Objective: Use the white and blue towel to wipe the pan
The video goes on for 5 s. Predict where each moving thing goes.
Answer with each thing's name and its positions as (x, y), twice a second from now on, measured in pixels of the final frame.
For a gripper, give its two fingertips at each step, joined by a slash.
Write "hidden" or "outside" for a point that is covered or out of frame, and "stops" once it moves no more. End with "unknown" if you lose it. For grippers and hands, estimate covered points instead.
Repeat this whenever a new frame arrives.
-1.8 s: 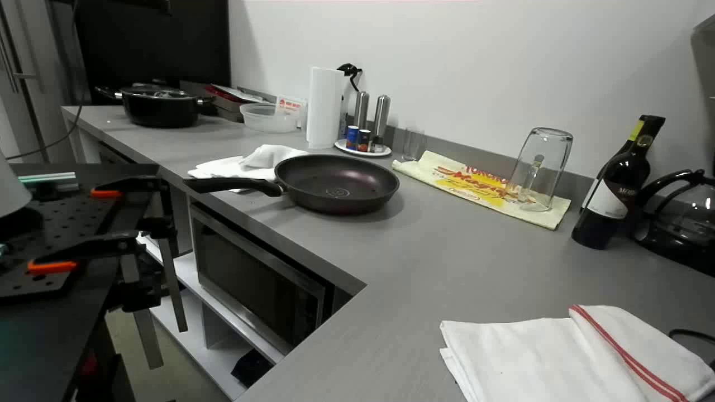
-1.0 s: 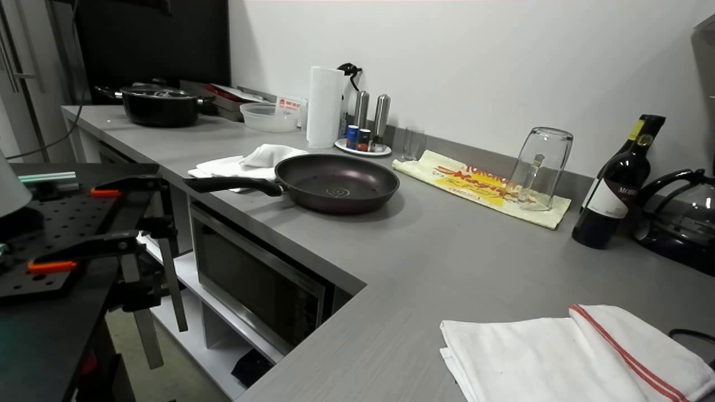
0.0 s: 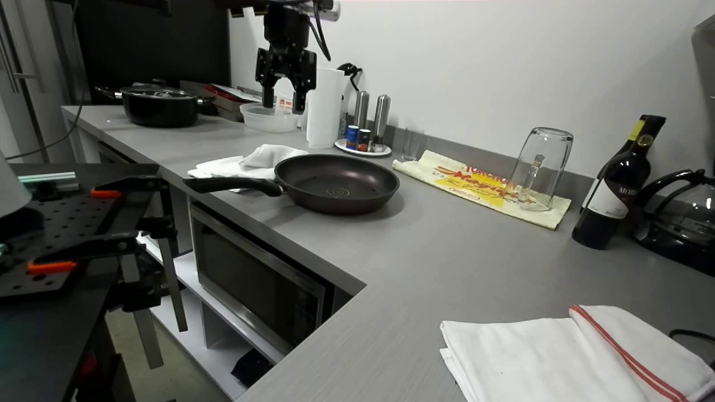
small white towel: (274, 157) (274, 157) (274, 157) (274, 157) (274, 157) (274, 157) (274, 157) (272, 157) (273, 156) (280, 150) (301, 132)
gripper: (299, 115)/(271, 109) (305, 129)/(283, 119) (296, 136)/(279, 123) (279, 129)/(263, 116) (273, 139)/(256, 126) (279, 153)/(260, 142) (281, 158)/(260, 147) (275, 165)/(257, 156) (271, 166)/(265, 163) (276, 155)/(273, 154) (298, 128)/(294, 126)

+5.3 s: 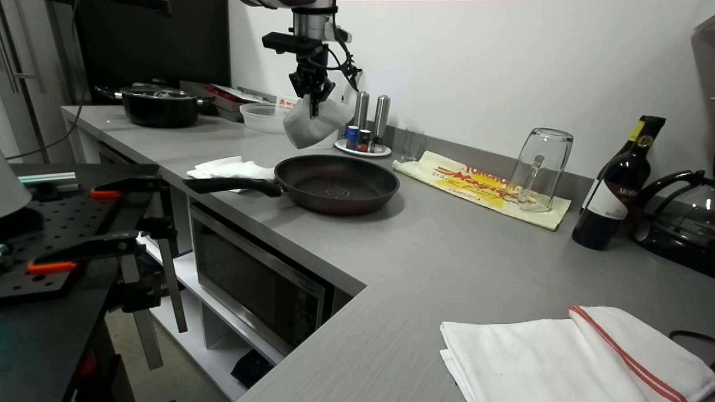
small white towel: (316, 121) (317, 131) (310, 139) (308, 155) (305, 169) (306, 172) (308, 174) (313, 177) (332, 184) (359, 190) (379, 192)
gripper: (313, 118)/(310, 117) (315, 131)/(311, 129) (307, 139)/(304, 135) (303, 156)/(300, 153) (298, 171)/(296, 168) (297, 181)/(295, 177) (296, 187)/(293, 183) (303, 189)/(300, 186) (330, 195)/(326, 194) (365, 202)/(360, 202) (387, 206)/(382, 206)

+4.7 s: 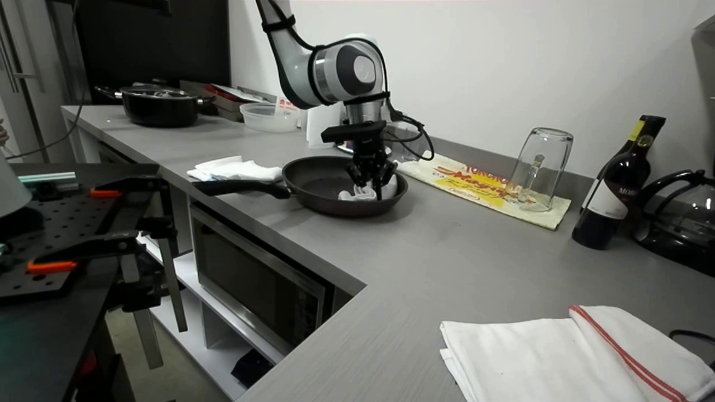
small white towel: (371, 191) (384, 192) (387, 187) (380, 161) (350, 143) (311, 145) (286, 147) (273, 146) (275, 150) (277, 153) (272, 158)
gripper: (376, 204)/(371, 204) (394, 206)/(389, 207) (397, 194)/(393, 196) (402, 153)/(398, 156) (354, 134)/(350, 135) (311, 142)/(307, 143) (283, 140)/(279, 141) (272, 138)/(268, 137) (276, 140)/(273, 139) (284, 141)/(271, 134) (293, 127)/(270, 115)

